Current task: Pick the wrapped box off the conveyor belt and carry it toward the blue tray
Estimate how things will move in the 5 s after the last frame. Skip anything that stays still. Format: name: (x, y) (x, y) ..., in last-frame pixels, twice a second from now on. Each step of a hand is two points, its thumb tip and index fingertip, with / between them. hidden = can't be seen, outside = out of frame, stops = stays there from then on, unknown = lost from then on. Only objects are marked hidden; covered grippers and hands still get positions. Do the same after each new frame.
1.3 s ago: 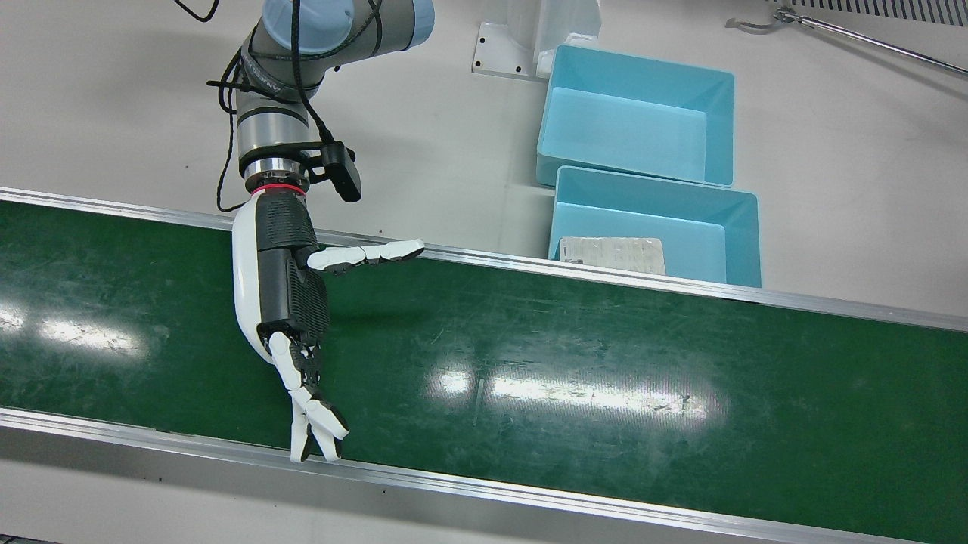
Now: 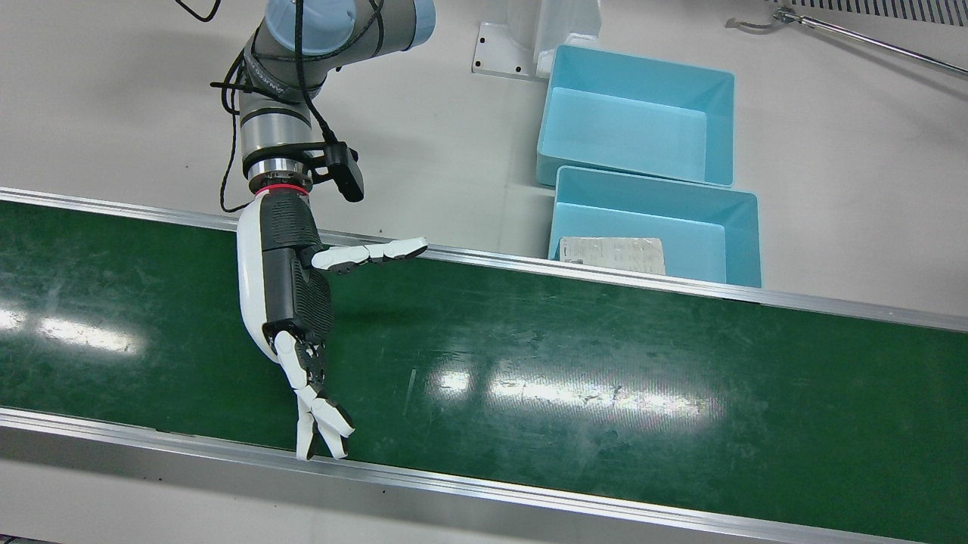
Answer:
plastic-wrapped white box: hidden hidden hidden hidden (966, 403) (966, 397) (940, 392) (900, 385) (856, 378) (809, 370) (756, 363)
five-fingered robot hand: (427, 243)/(352, 432) (435, 243)/(368, 429) (444, 242)/(384, 426) (452, 241)/(398, 423) (456, 238)/(404, 422) (454, 230)/(407, 420) (457, 230)/(410, 419) (458, 230)/(412, 414) stops

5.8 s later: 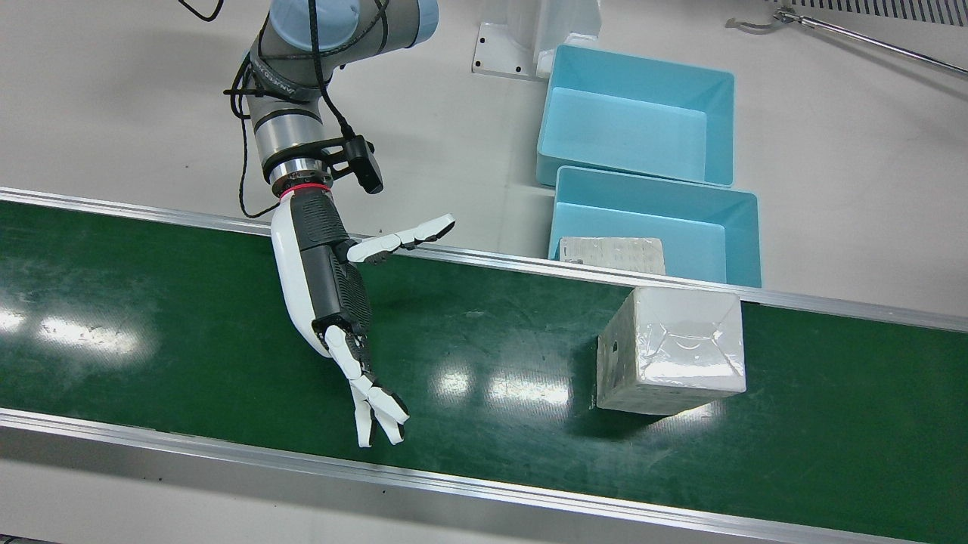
plastic-wrapped white box: (672, 352) (617, 343) (563, 335) (517, 326) (484, 316) (451, 306) (494, 261) (590, 191) (666, 159) (714, 183) (761, 207)
five-fingered robot hand: (454, 221)/(407, 419) (458, 222)/(416, 416) (463, 223)/(424, 413) (466, 224)/(433, 403) (465, 225)/(440, 384) (465, 226)/(448, 364) (512, 182)/(503, 324) (591, 107)/(589, 271) (655, 62)/(667, 237) (698, 62)/(731, 233) (741, 62)/(796, 228)

